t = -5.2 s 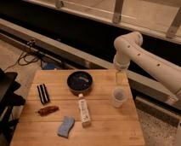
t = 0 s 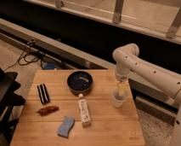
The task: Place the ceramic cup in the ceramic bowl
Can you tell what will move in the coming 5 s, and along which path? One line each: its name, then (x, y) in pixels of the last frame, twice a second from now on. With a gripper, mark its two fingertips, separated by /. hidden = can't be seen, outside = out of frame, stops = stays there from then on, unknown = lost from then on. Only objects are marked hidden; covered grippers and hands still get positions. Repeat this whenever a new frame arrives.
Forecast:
white translucent cup: (119, 97) (118, 93) (116, 90) (114, 86) (113, 82) (111, 79) (110, 75) (106, 72) (100, 71) (93, 71) (86, 70)
robot's right gripper: (120, 95)/(116, 79) (118, 95)/(114, 79) (119, 98)/(115, 84) (118, 92)/(116, 86) (118, 85)/(117, 84) (114, 78)/(113, 77) (108, 72)/(107, 71) (100, 69)/(100, 68) (94, 68)/(93, 67) (87, 67)/(86, 66) (83, 68)/(82, 67)

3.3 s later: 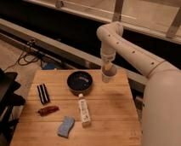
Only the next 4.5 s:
white translucent cup: (109, 73) (102, 72) (96, 71) (89, 70) (83, 69) (81, 69) (82, 70) (83, 71) (84, 78) (85, 80)
robot's right gripper: (104, 70)/(103, 68) (97, 69)/(96, 67) (89, 68)/(88, 66) (84, 68)/(83, 66) (80, 69)/(79, 67) (80, 69)/(79, 68) (80, 68)/(79, 67) (80, 71)/(79, 69) (84, 79)/(78, 71) (86, 82)/(77, 71)

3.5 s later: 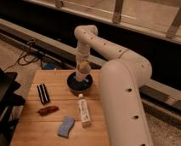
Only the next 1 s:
white translucent cup: (83, 71) (84, 78) (85, 80)
robot's right gripper: (80, 71)/(79, 69) (84, 79)/(78, 71) (86, 82)/(77, 71)

